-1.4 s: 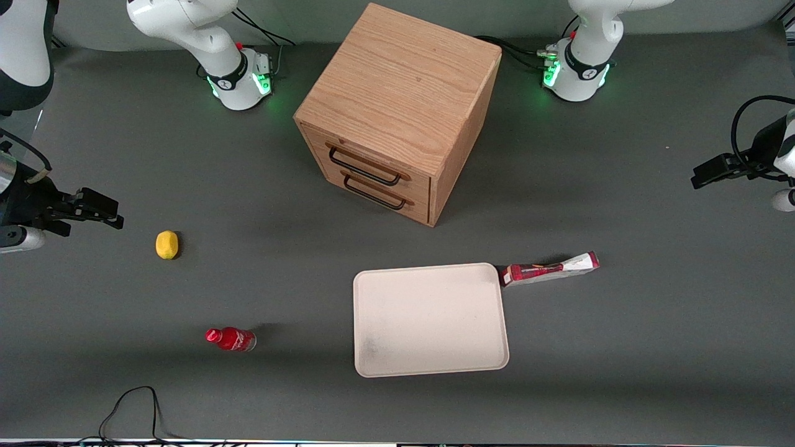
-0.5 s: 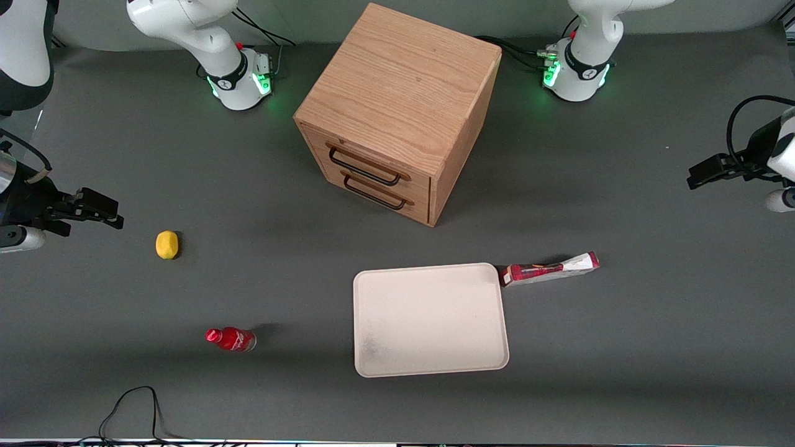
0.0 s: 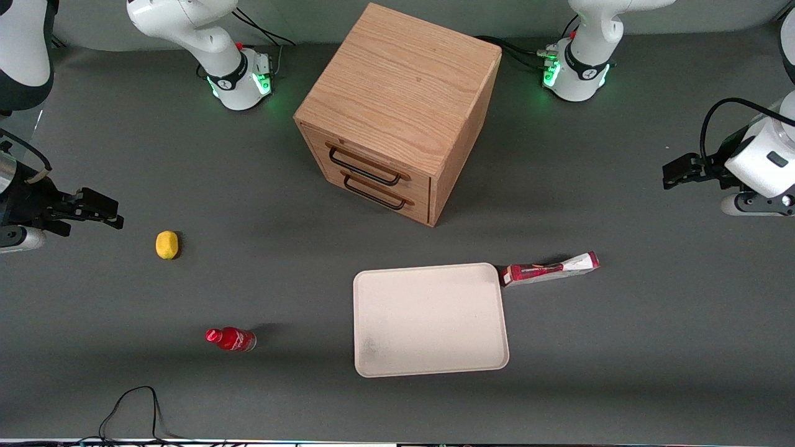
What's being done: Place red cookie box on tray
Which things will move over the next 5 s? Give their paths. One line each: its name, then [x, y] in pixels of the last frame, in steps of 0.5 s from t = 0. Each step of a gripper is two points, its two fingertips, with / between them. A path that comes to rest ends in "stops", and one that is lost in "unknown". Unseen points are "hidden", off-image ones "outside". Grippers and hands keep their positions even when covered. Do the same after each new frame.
gripper: [666, 184]/[718, 184] [637, 184]/[690, 191] [609, 172]/[657, 198] [625, 177]/[646, 224] [617, 211]/[629, 256] [587, 244]/[600, 285] [559, 252]/[571, 289] [548, 249]/[559, 283] [545, 251]/[555, 284] [544, 260]/[549, 276] [549, 268]/[549, 269]

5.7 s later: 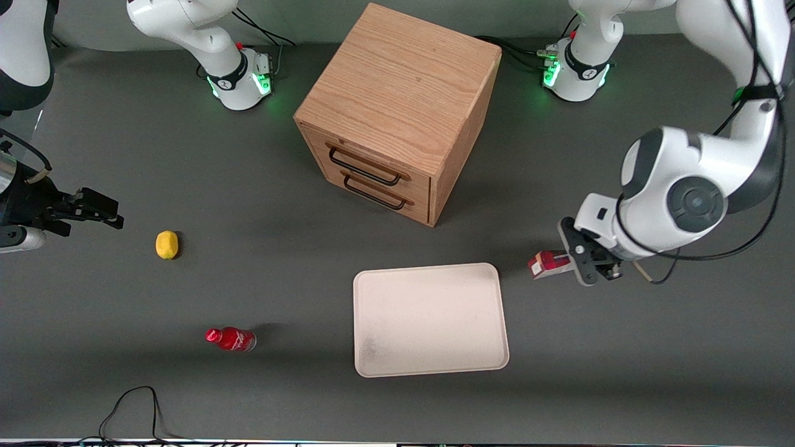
red cookie box: [579, 258] [607, 245] [608, 244] [571, 262] [533, 280] [499, 301] [493, 316] stops
gripper: [584, 254]/[584, 255] [614, 236]/[616, 237] [620, 221]/[621, 222] [590, 222]/[592, 222] [536, 272]/[538, 272] [491, 300]/[492, 300] [492, 317]/[494, 317] [490, 319]/[492, 319] [487, 321]/[498, 320] [476, 323]/[511, 319] [496, 304]/[536, 299]

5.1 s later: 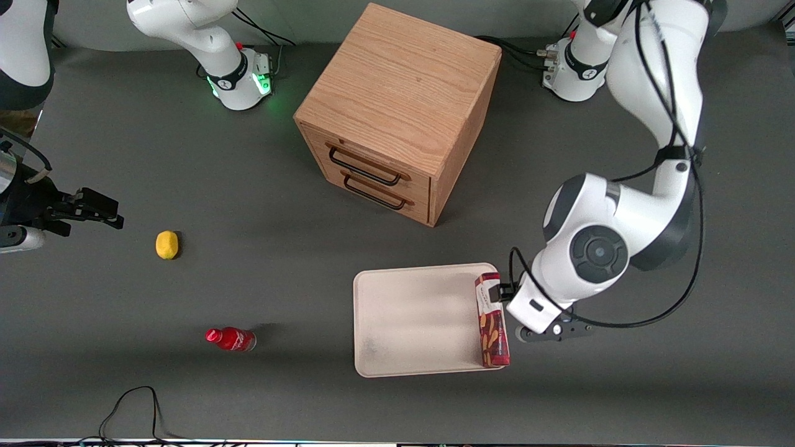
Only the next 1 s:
gripper: [500, 298]/[541, 293] [561, 245]/[607, 242] [657, 205]/[708, 202]

